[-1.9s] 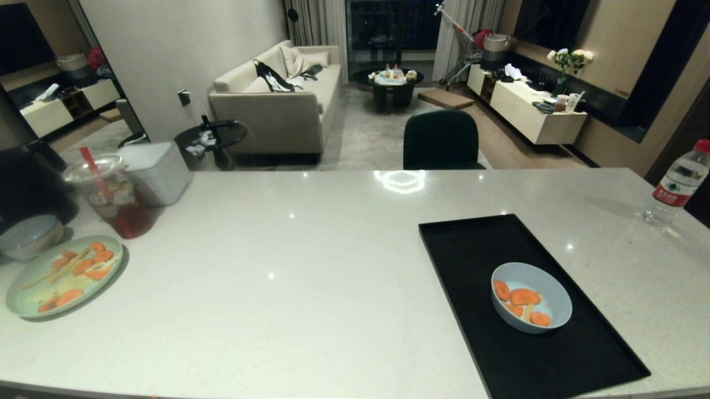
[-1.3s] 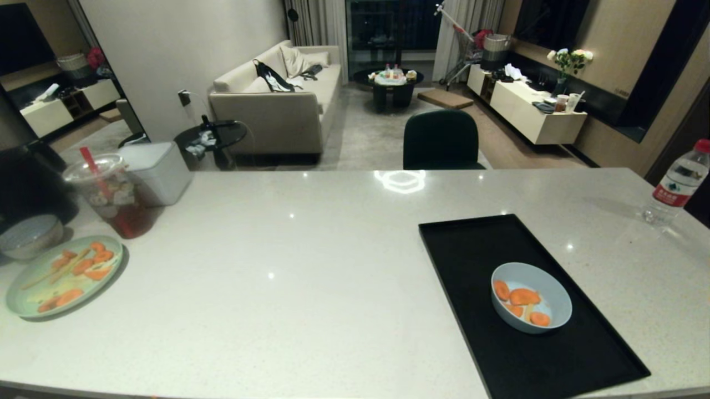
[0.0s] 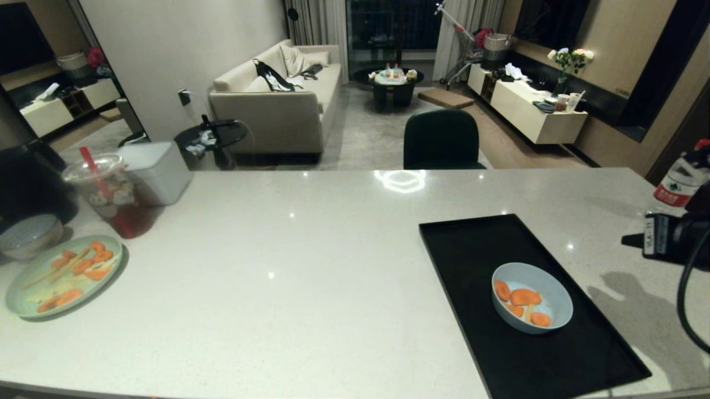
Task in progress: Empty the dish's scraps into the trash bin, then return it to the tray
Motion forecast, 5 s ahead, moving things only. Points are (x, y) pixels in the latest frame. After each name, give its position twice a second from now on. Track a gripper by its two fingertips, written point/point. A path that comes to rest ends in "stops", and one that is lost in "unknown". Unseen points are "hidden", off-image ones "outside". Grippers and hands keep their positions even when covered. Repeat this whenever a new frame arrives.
light blue bowl with food scraps: (531, 297) (531, 297) (531, 297) (531, 297) (531, 297) (531, 297) (523, 291) (523, 295) (527, 284) (544, 317) (569, 357)
robot's right gripper: (619, 241)/(621, 242) (560, 247)/(579, 253) (535, 265)/(575, 269) (522, 280)/(568, 280) (517, 281)/(565, 282) (519, 283)/(566, 285) (542, 286)/(545, 286) (551, 303)/(553, 303) (553, 283)/(555, 283) (554, 288)/(555, 288) (618, 375)/(621, 375)

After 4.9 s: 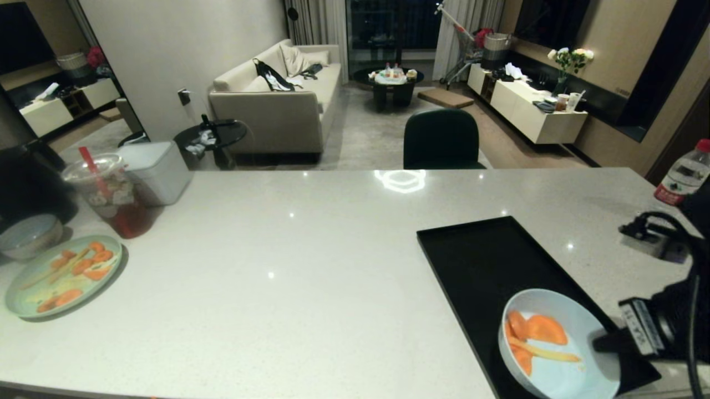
light blue bowl with food scraps: (559, 347) (596, 386) (614, 398) (617, 398) (618, 398) (618, 398) (615, 398) (625, 398) (629, 398) (632, 398) (619, 392)
black rectangular tray: (527, 310) (527, 310) (527, 310) (524, 304) (510, 278) (492, 244) (485, 229) stops
robot's right gripper: (591, 344)/(593, 344) outside outside outside outside outside outside outside outside outside outside

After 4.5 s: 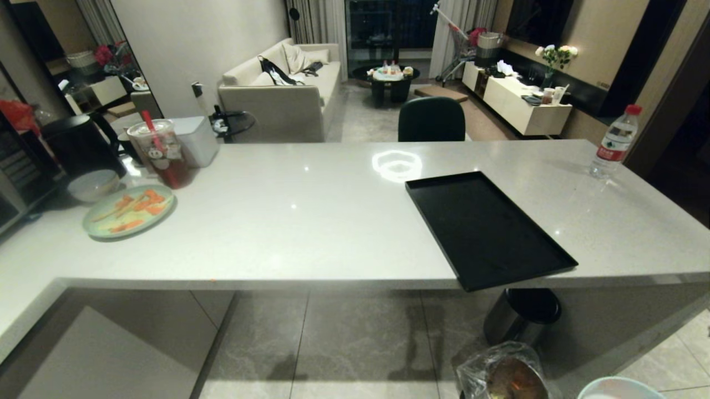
light blue bowl with food scraps: (632, 398) (618, 392) (616, 392) (612, 393) (604, 392) (599, 393) (600, 398) stops
black rectangular tray: (485, 229) (485, 229) (487, 225) (496, 202) (508, 172) (521, 137) (528, 117) (531, 111) stops

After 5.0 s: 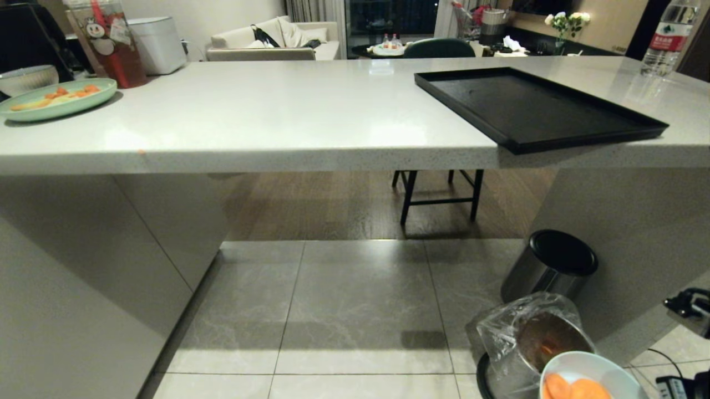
light blue bowl with food scraps: (598, 398) (595, 397) (592, 396) (591, 397) (589, 396) (585, 395) (584, 396) (584, 396) (586, 397) stops
black rectangular tray: (531, 110) (531, 110) (531, 110) (531, 110) (531, 110) (532, 109) (528, 104) (516, 95) (516, 95) (516, 95) (458, 92)

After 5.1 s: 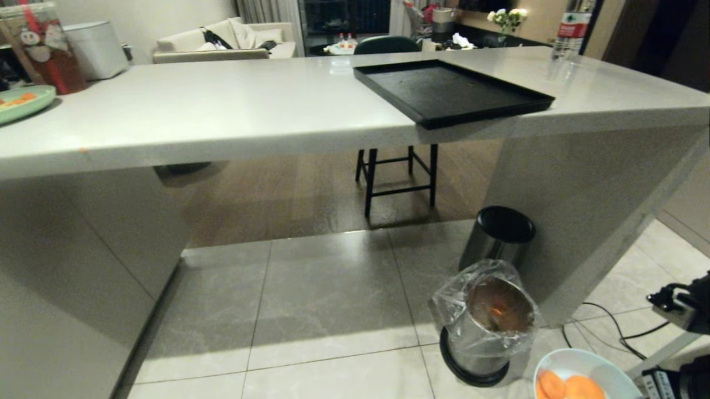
black rectangular tray: (448, 92) (308, 96) (247, 102) (193, 109) (167, 112) (167, 112) (167, 112) (167, 112) (167, 112) (163, 108) (137, 92)

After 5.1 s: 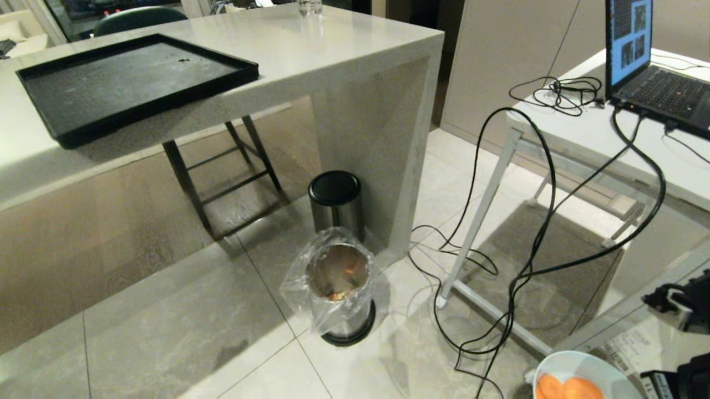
light blue bowl with food scraps: (590, 398) (590, 398) (590, 398) (588, 393) (585, 387) (576, 375) (538, 337) (485, 331) (451, 325) (455, 274) (454, 233)
black rectangular tray: (128, 86) (74, 54) (22, 11) hidden hidden hidden hidden hidden hidden hidden hidden
robot's right gripper: outside outside outside outside outside (617, 383)/(619, 383) (570, 336)/(572, 336) (515, 327)/(517, 327) (484, 318)/(486, 318) (484, 267)/(486, 267) (481, 220)/(482, 219)

